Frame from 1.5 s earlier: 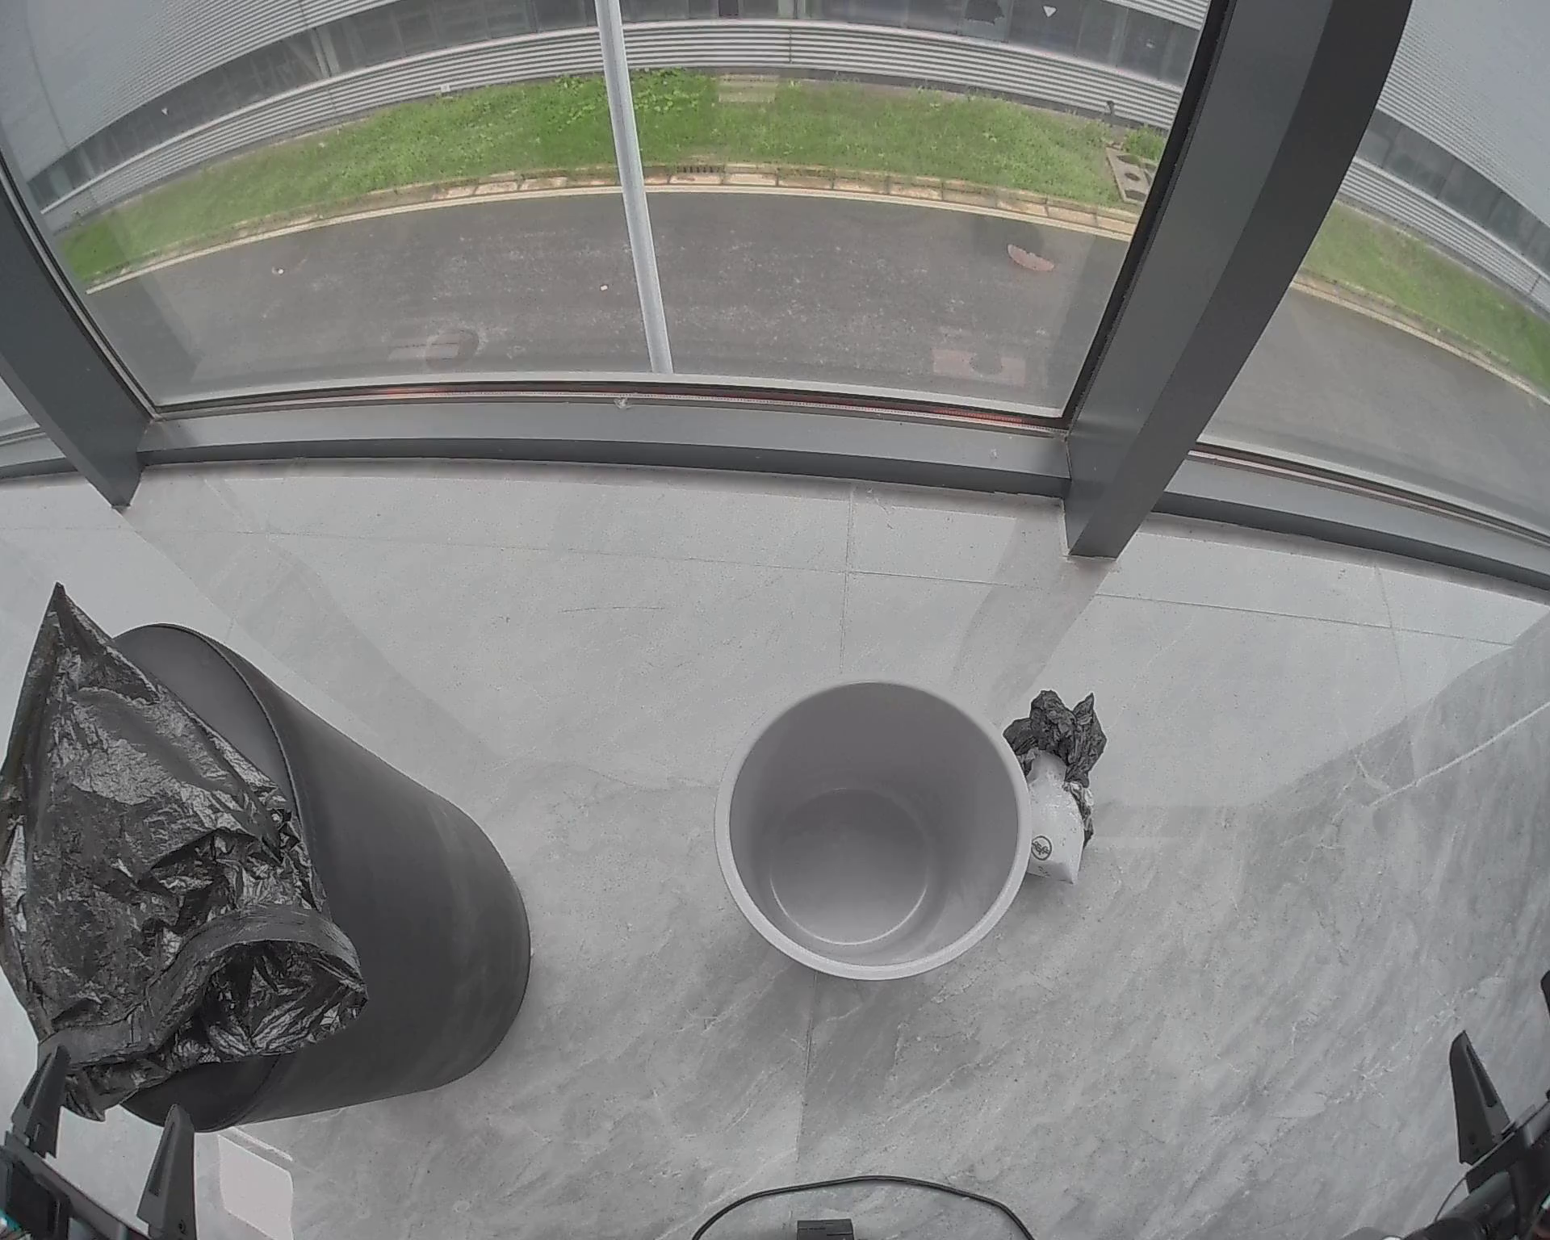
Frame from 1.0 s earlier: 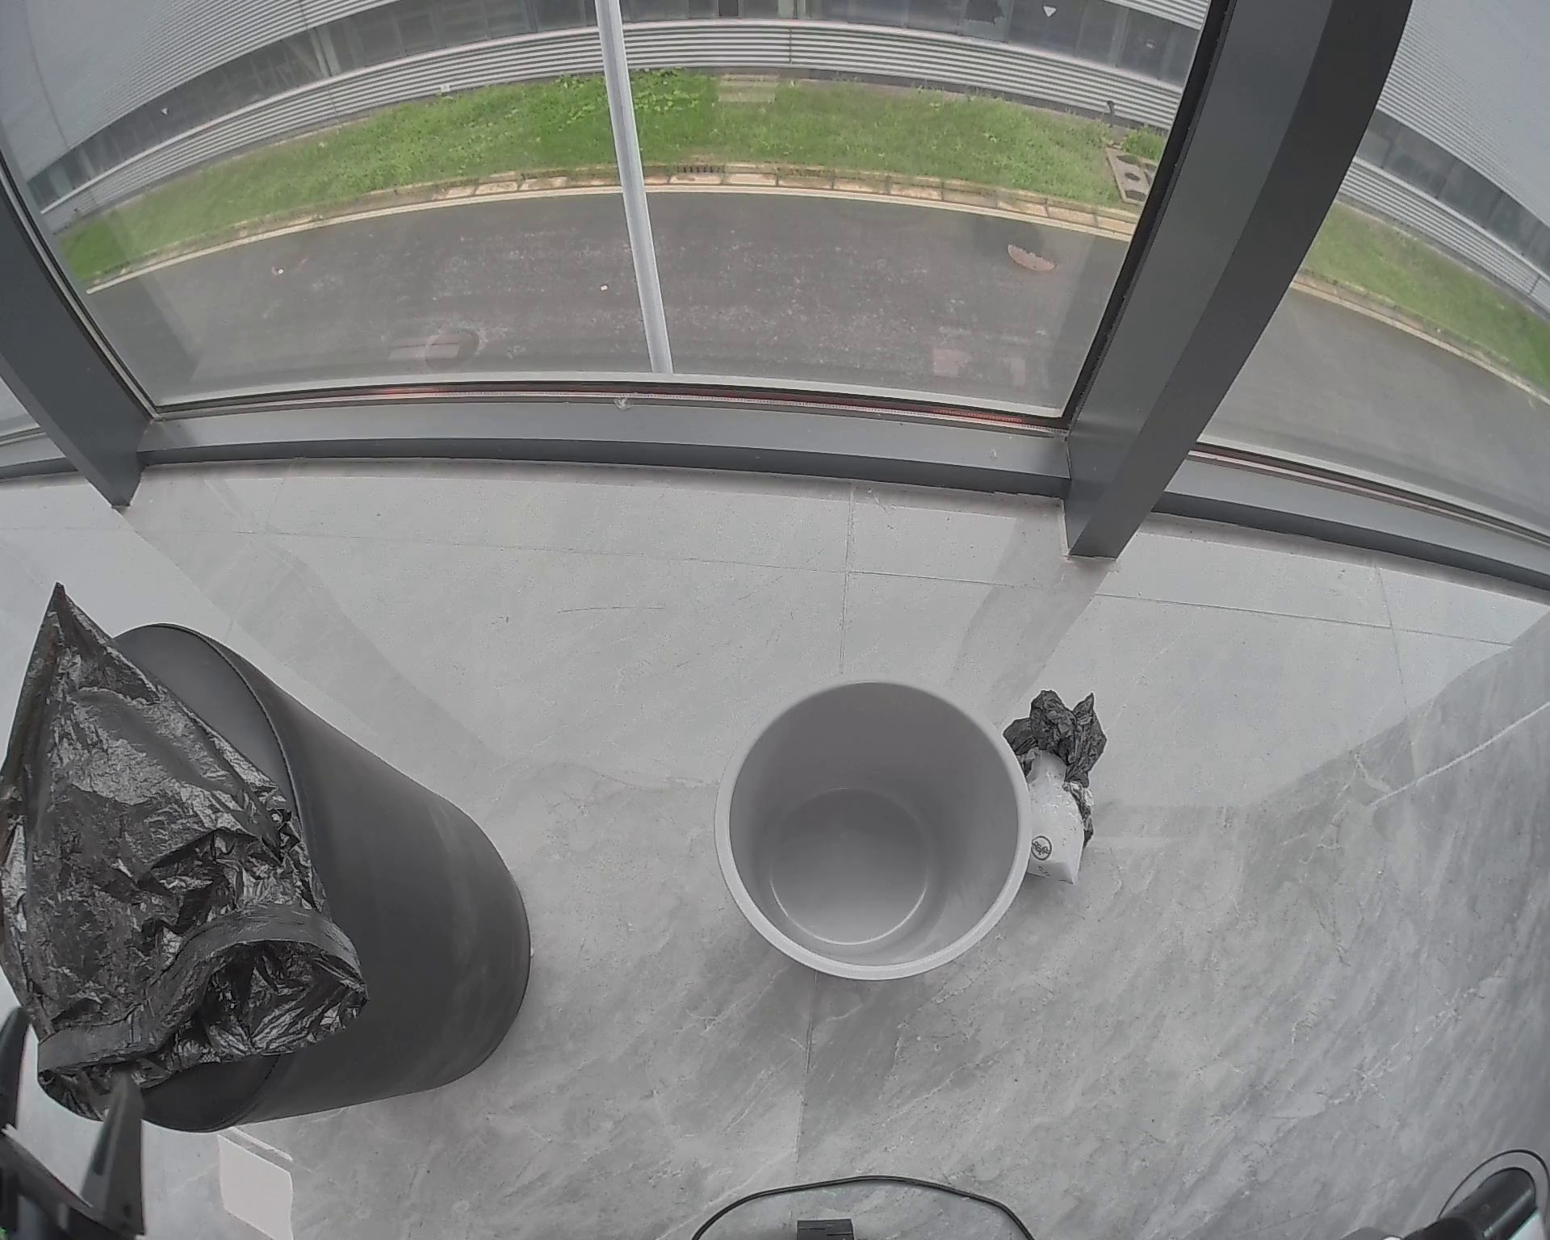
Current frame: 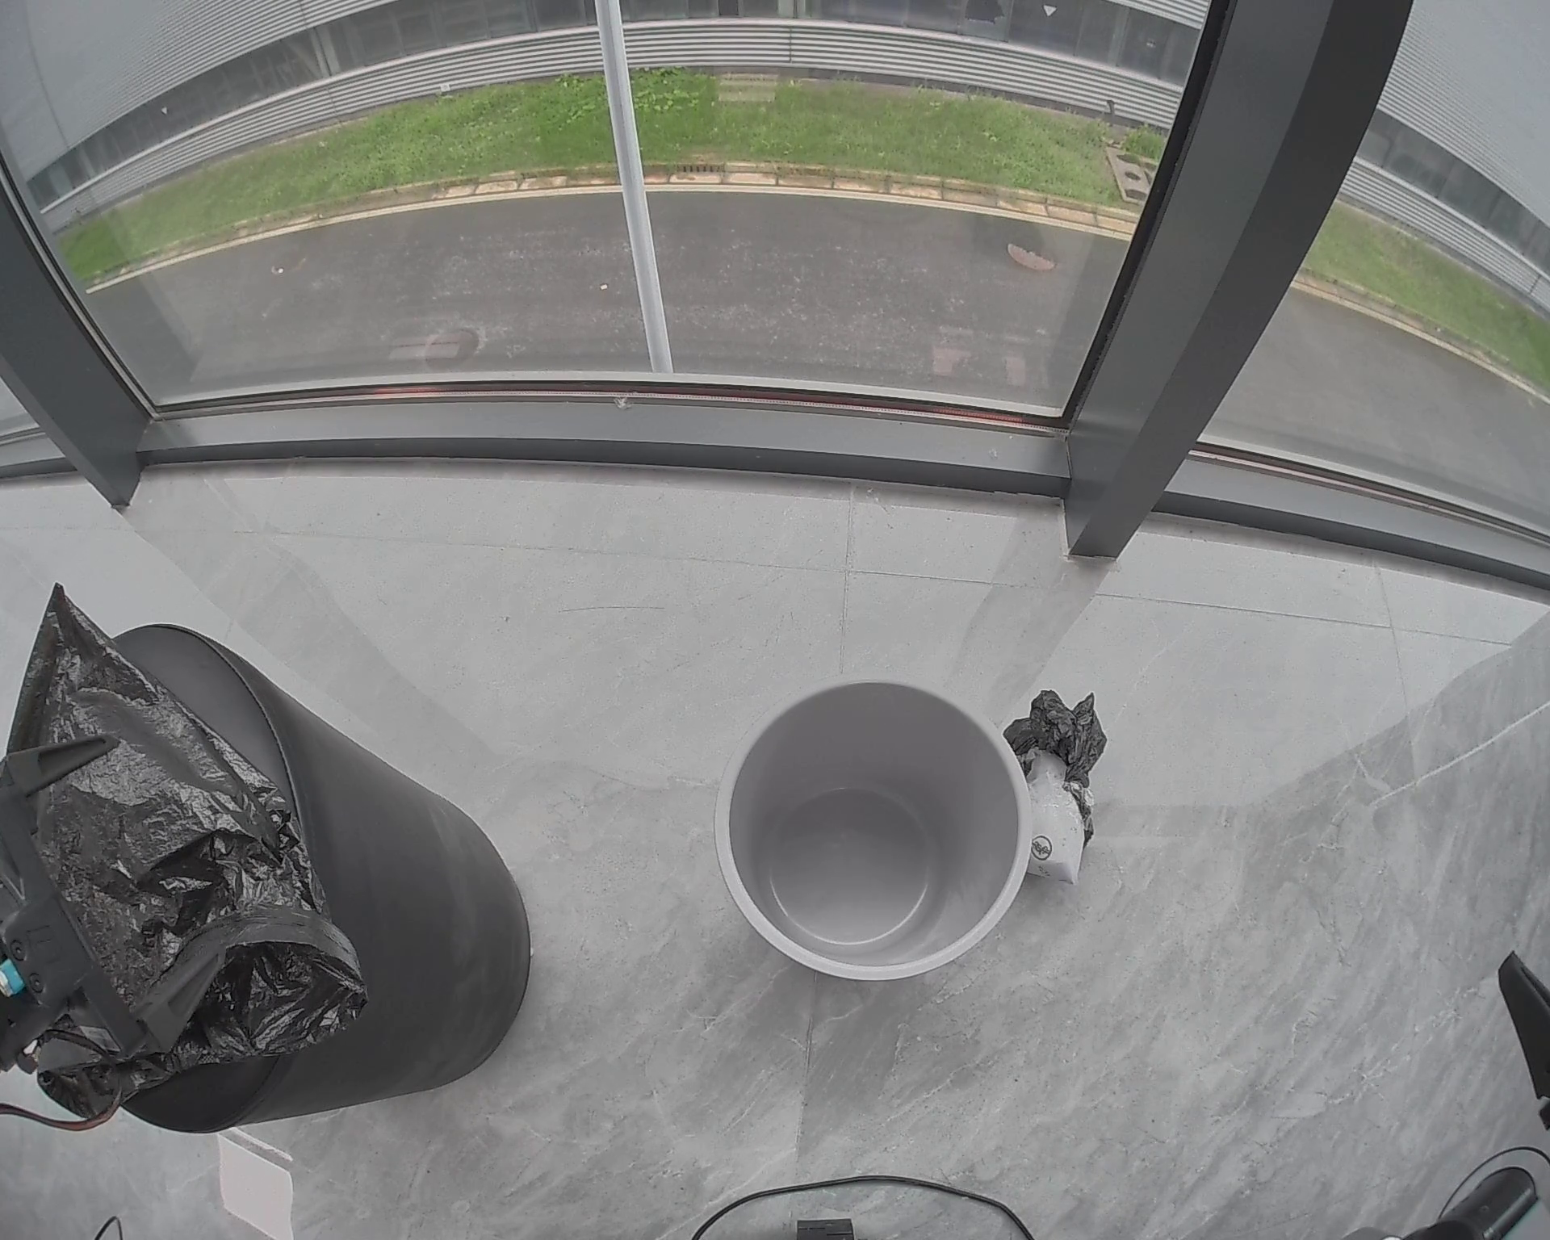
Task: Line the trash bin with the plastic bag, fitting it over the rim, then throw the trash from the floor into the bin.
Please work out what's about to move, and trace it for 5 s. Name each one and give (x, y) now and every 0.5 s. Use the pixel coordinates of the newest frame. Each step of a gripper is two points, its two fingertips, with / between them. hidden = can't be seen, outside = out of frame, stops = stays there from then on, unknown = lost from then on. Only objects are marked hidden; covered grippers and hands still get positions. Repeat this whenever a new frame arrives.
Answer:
black plastic bag: (160, 886) (160, 886) (160, 886) (160, 886) (170, 884) (170, 852) (218, 751) (351, 569) (424, 475) (471, 441) (503, 436)
robot's left gripper: (129, 755)/(226, 945) (201, 852)/(299, 1037) (224, 816)/(319, 992) (236, 813)/(327, 980) (263, 871)/(308, 954) (276, 780)/(281, 786) (244, 443)/(250, 442) (299, 296)/(303, 289) (440, 114)/(442, 100) (500, 83)/(503, 68) (546, 112)/(549, 98)
robot's right gripper: (1514, 955)/outside (1496, 977)/outside (1496, 985)/outside (1503, 994)/outside (1479, 1016)/(1543, 943) (1518, 982)/outside outside (1308, 430)/(1366, 484) (907, 616)/(1045, 621) (738, 862)/(904, 803) (688, 931)/(856, 862)

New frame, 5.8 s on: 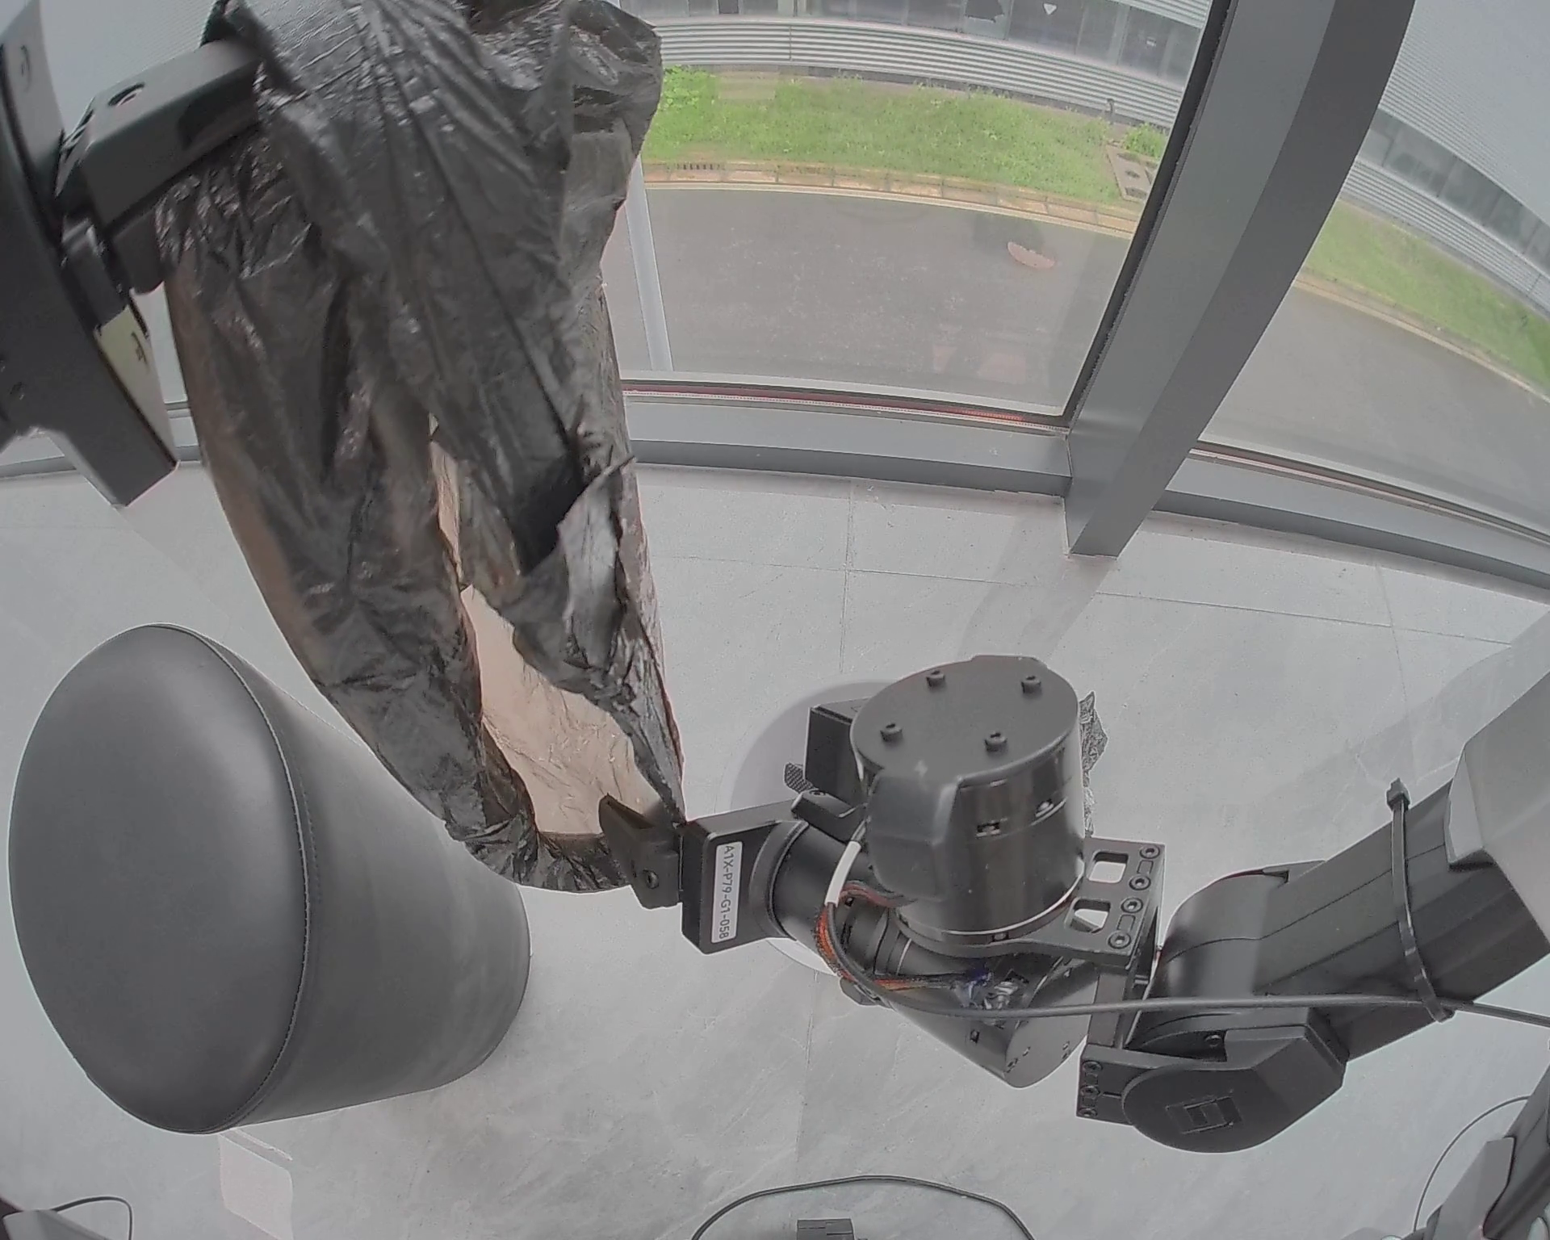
black plastic bag: (431, 412) (418, 405) (411, 403) (488, 492) (705, 775) (867, 927) (903, 944) (908, 939) (910, 941) (904, 937) (861, 875)
robot's left gripper: (494, 53)/(494, 34) (433, 30)/(432, 11) (426, 37)/(426, 18) (439, 163)/(438, 145) (597, 678)/(596, 672) (756, 814)/(759, 811) (843, 858)/(847, 855) (828, 858)/(832, 854) (837, 874)/(840, 870) (826, 865)/(829, 861) (773, 812)/(775, 808)
robot's right gripper: (613, 811)/(787, 782) (571, 823)/(751, 787) (654, 797)/(662, 796) (795, 816)/(802, 814) (1060, 942)/(1064, 939) (1137, 1018)/(1140, 1014) (1113, 961)/(1117, 959) (1057, 940)/(1062, 938) (1067, 957)/(1071, 956) (1031, 915)/(1036, 915) (968, 844)/(973, 844)

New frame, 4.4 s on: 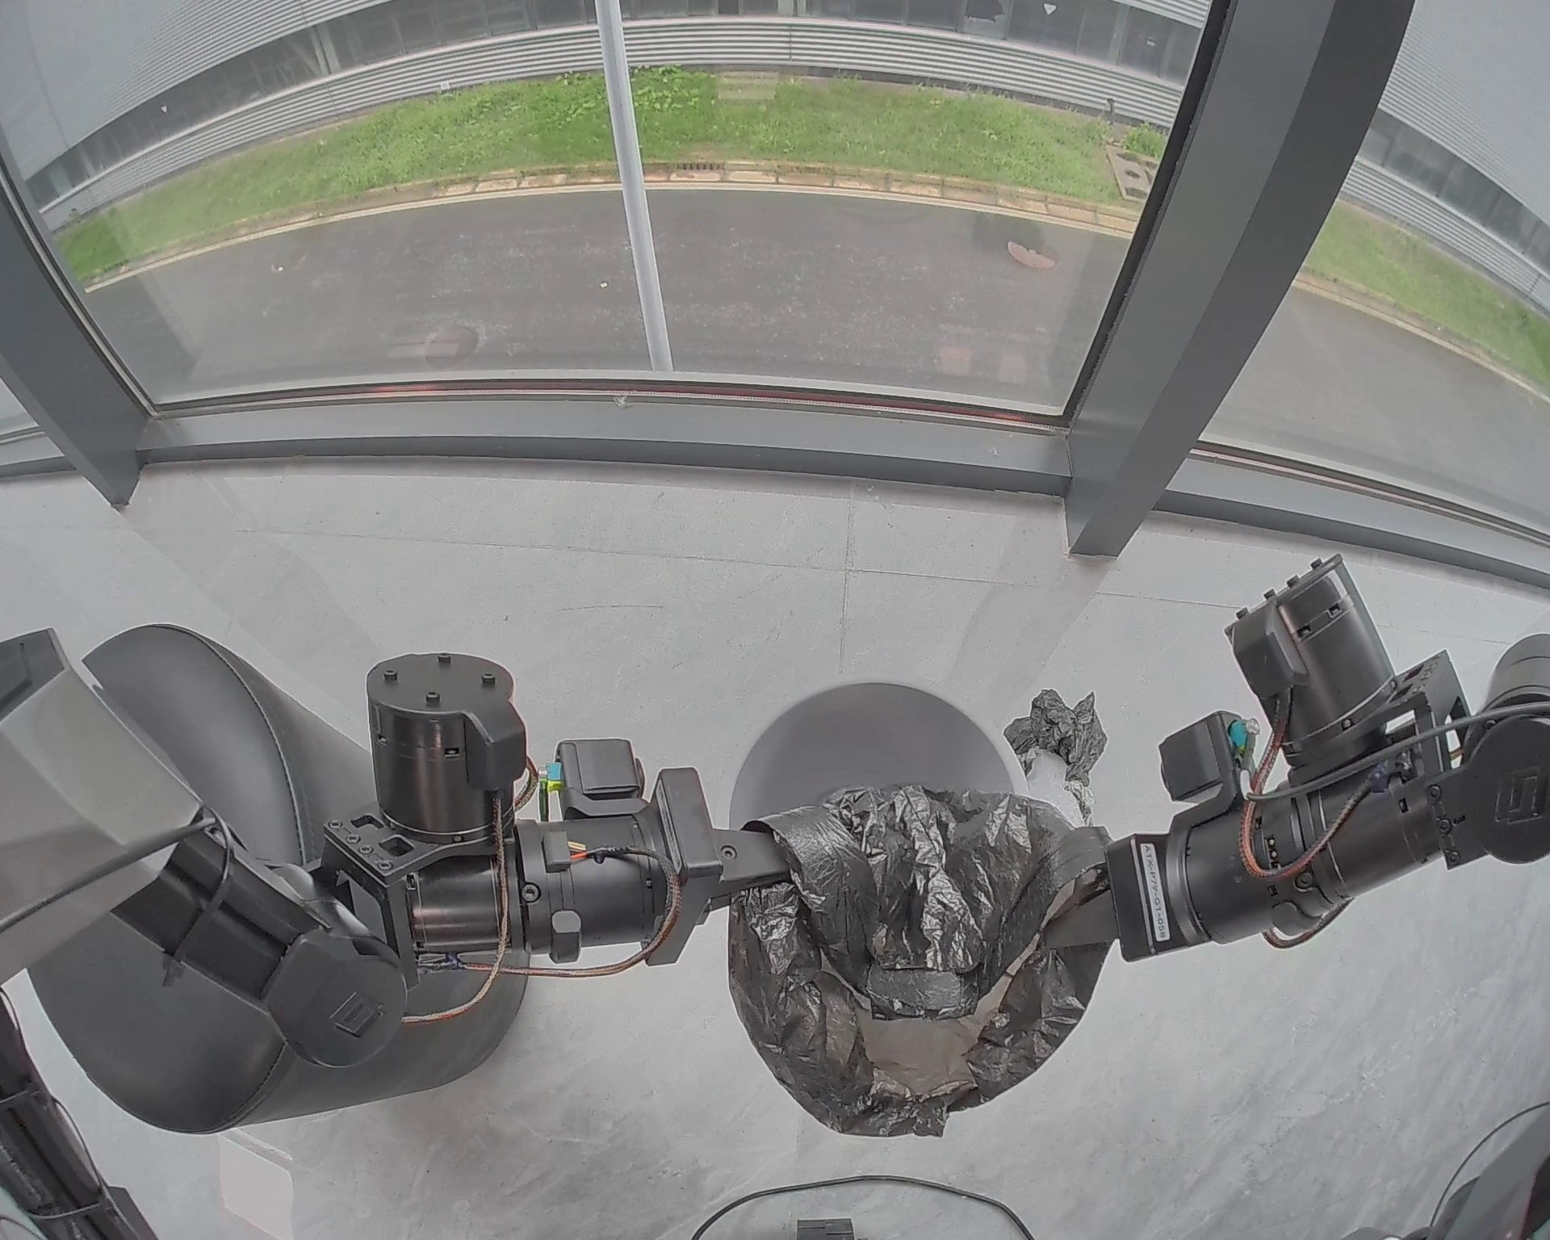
black plastic bag: (913, 949) (870, 887) (846, 859) (843, 858) (867, 874) (874, 870) (876, 864) (873, 861) (866, 860) stops
robot's left gripper: (835, 873)/(837, 868) (777, 815)/(779, 811) (771, 789)/(772, 786) (760, 780)/(762, 776) (771, 804)/(772, 801) (769, 794)/(770, 791) (762, 791)/(763, 788) (749, 789)/(751, 786) (749, 790)/(750, 786) (746, 770)/(748, 767) (747, 754)/(748, 750)
robot's right gripper: (1049, 938)/(1054, 937) (978, 854)/(983, 854) (936, 805)/(941, 806) (939, 823)/(944, 823) (1012, 900)/(1016, 900) (1027, 890)/(1031, 890) (1044, 879)/(1048, 879) (1062, 873)/(1066, 874) (1017, 859)/(1107, 870) (957, 772)/(1060, 759) (841, 868)/(955, 812)

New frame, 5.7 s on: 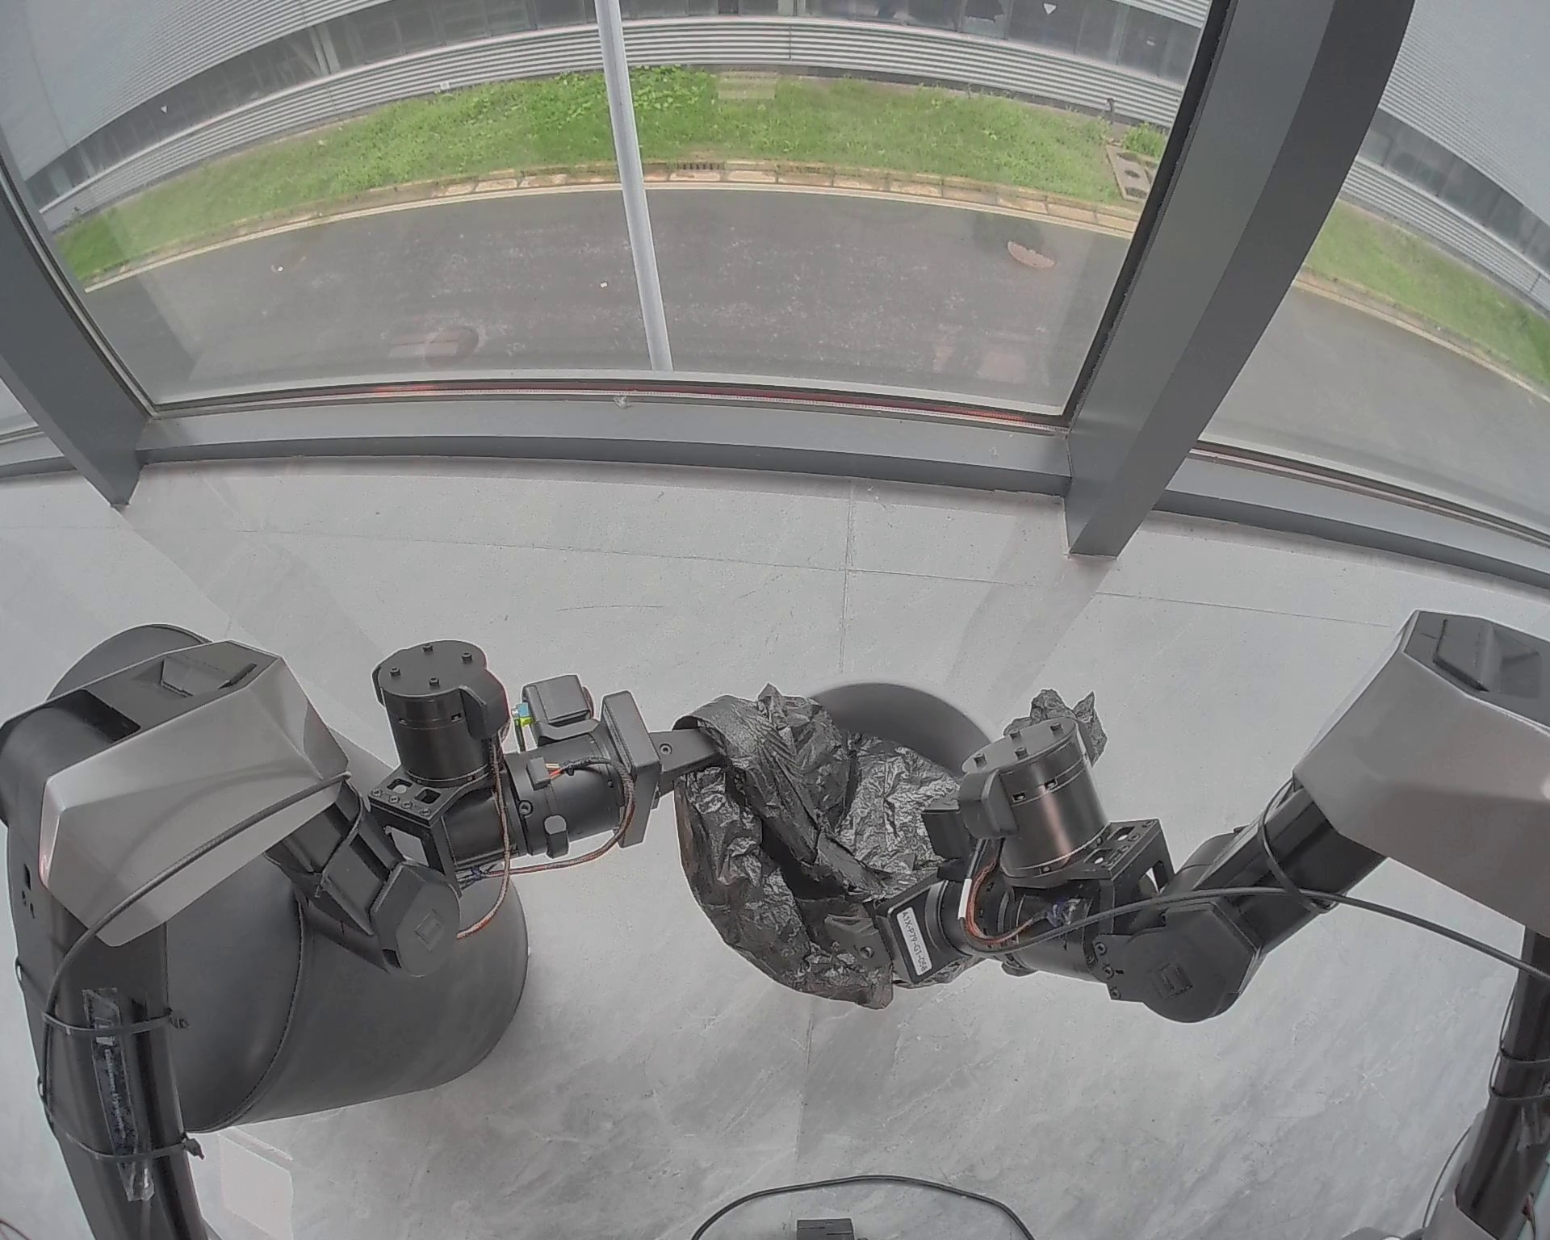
black plastic bag: (852, 852) (852, 852) (852, 850) (852, 845) (862, 833) (848, 828) (852, 814) (865, 814) stops
robot's left gripper: (747, 754)/(748, 751) (747, 755)/(748, 752) (746, 750)/(747, 747) (740, 751)/(741, 748) (738, 775)/(740, 774) (661, 735)/(665, 734) (700, 719)/(705, 718) (733, 743)/(738, 743) (739, 751)/(744, 751) (733, 750)/(738, 749) (716, 744)/(720, 743)
robot's right gripper: (838, 925)/(948, 864) (830, 933)/(937, 868) (893, 899)/(898, 896) (931, 832)/(935, 830) (957, 757)/(962, 756) (958, 740)/(963, 738) (972, 725)/(976, 723) (991, 715)/(996, 714) (1019, 701)/(1023, 701) (1013, 690)/(1017, 689) (1002, 682)/(1006, 681)

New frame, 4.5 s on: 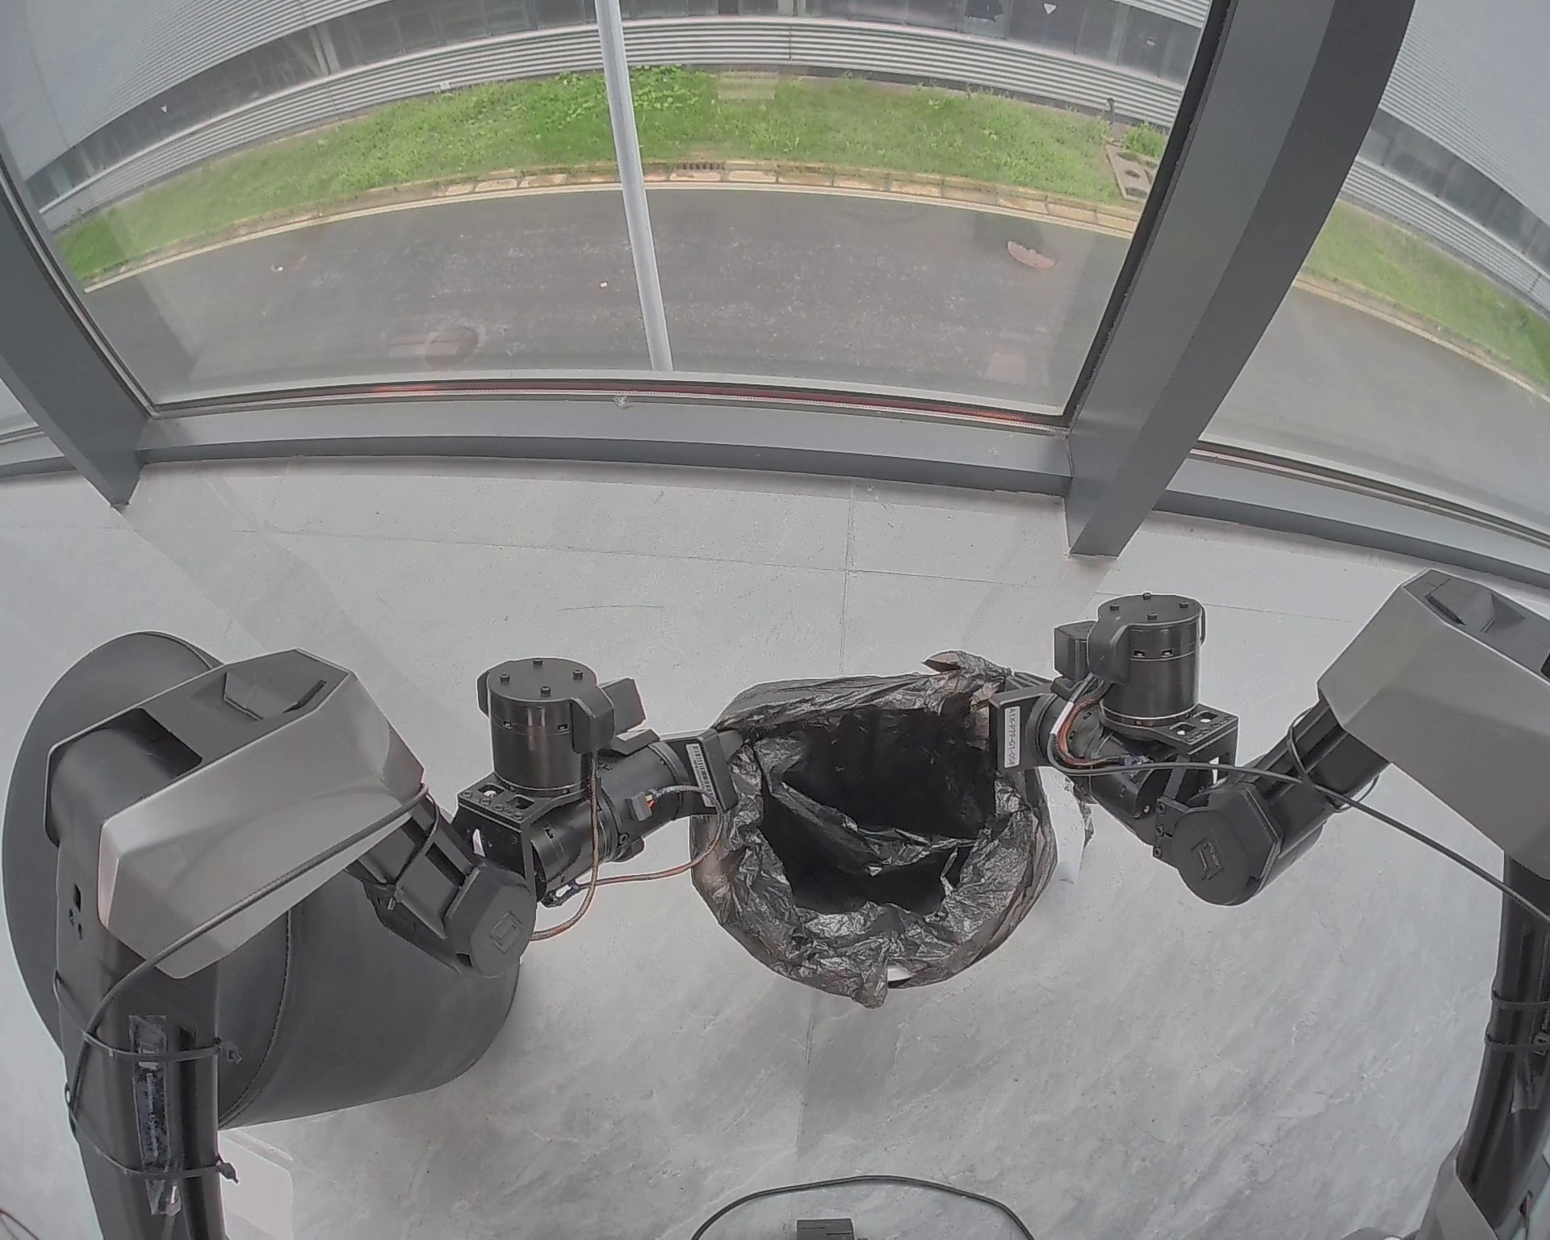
robot's left gripper: (733, 750)/(738, 749) (716, 744)/(720, 743) (719, 748)/(724, 747) (713, 764)/(726, 762) (667, 756)/(763, 734) (642, 756)/(735, 728) (647, 802)/(738, 777) (613, 793)/(706, 755) (674, 774)/(777, 732) (801, 806)/(901, 778) (777, 776)/(885, 770)
robot's right gripper: (1013, 690)/(1017, 689) (1002, 682)/(1006, 681) (999, 680)/(1003, 679) (1000, 677)/(1004, 676) (1001, 671)/(1005, 671) (1001, 669)/(1006, 669) (1004, 669)/(1008, 669) (1023, 665)/(1027, 665) (1062, 672)/(1066, 672) stops

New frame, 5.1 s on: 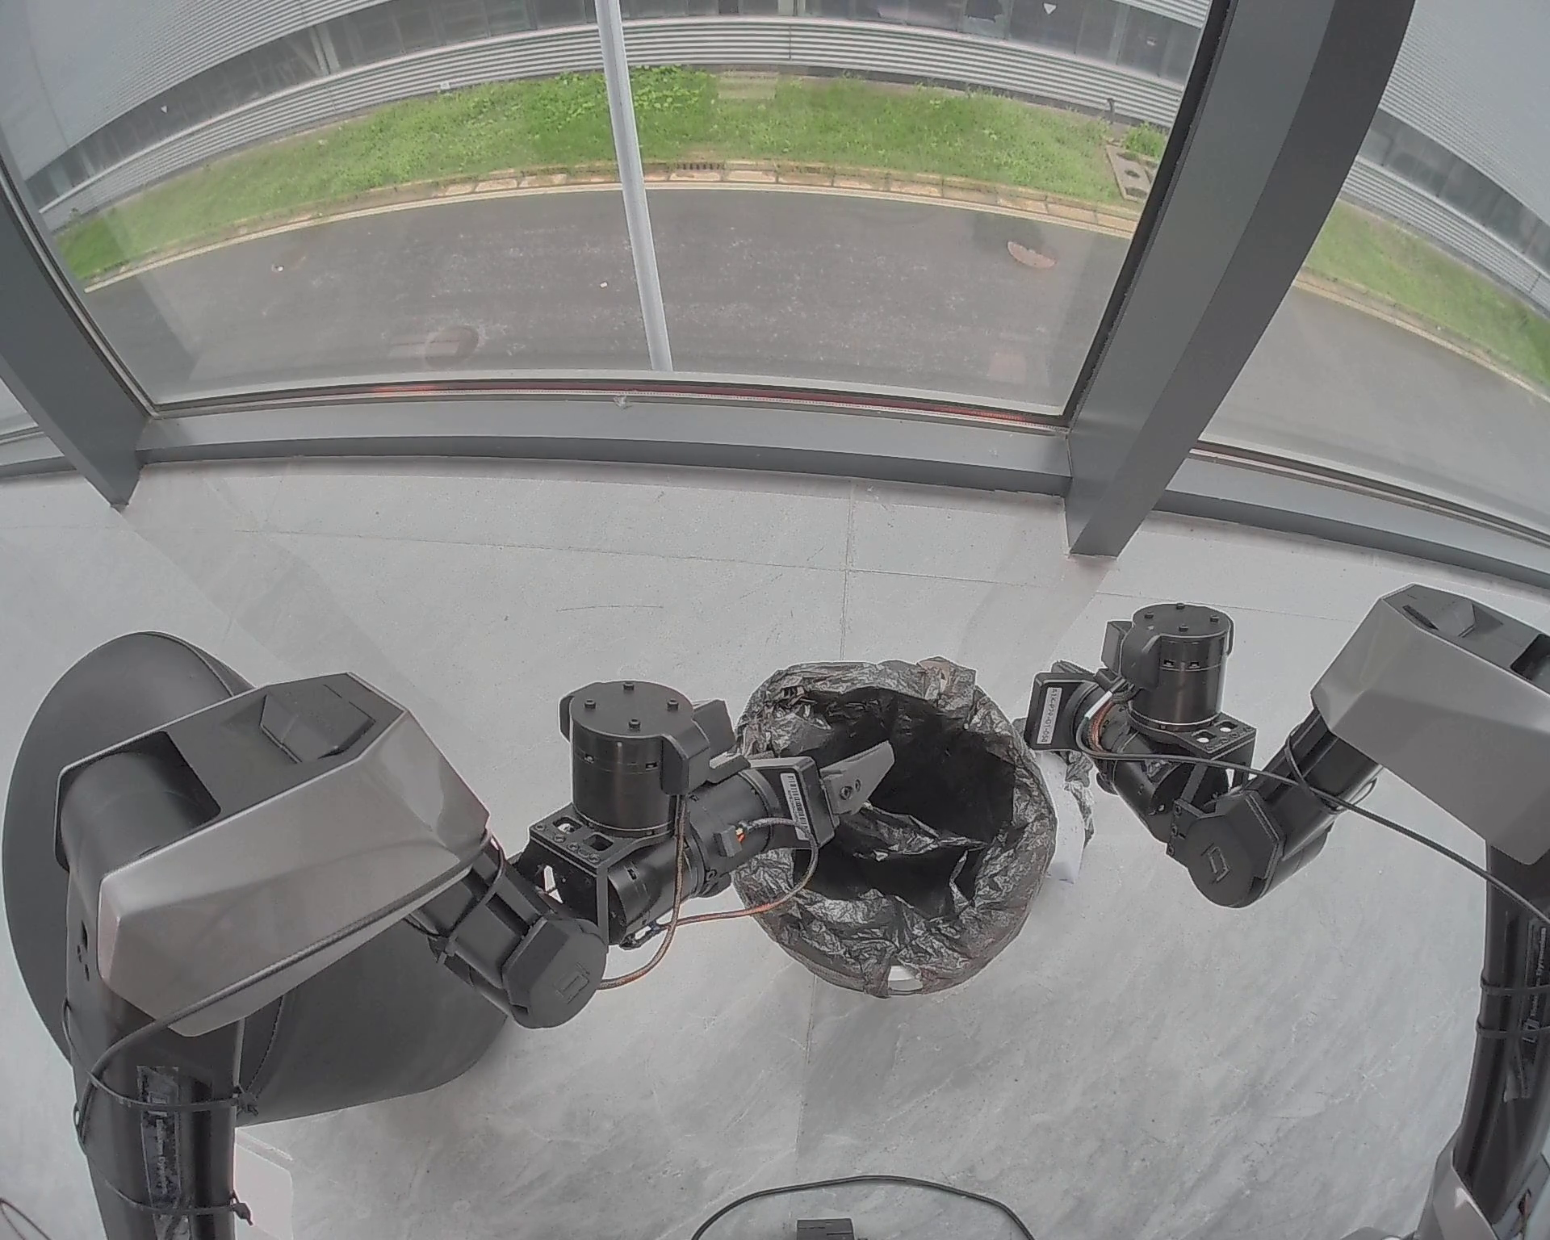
black plastic bag: (886, 823) (886, 823) (878, 822) (861, 831) (853, 855) (854, 885) (855, 896) (855, 896) (837, 892) stops
gray round trash bin: (889, 831) (889, 831) (878, 829) (861, 838) (853, 862) (854, 890) (855, 901) (855, 901) (837, 897) stops
dark cylindrical leather stool: (247, 894) (247, 894) (244, 892) (233, 896) (228, 917) (228, 947) stops
robot's left gripper: (773, 775)/(882, 769) (689, 738)/(819, 770) (638, 730)/(777, 777) (643, 739)/(779, 785) (644, 737)/(778, 780) (720, 858)/(851, 904) (769, 863)/(892, 903) (770, 831)/(893, 864) (759, 859)/(871, 887) (788, 832)/(913, 861) (627, 735)/(751, 726)
robot's right gripper: (1057, 676)/(1061, 676) (1061, 674)/(1065, 674) (1057, 672)/(1061, 672) (1056, 671)/(1060, 671) (1056, 672)/(1060, 672) (1056, 674)/(1060, 675) (1060, 673)/(1064, 673) (1066, 675)/(1070, 676) (1072, 677)/(1075, 677) (1071, 681)/(1075, 681) (1079, 715)/(1083, 715)

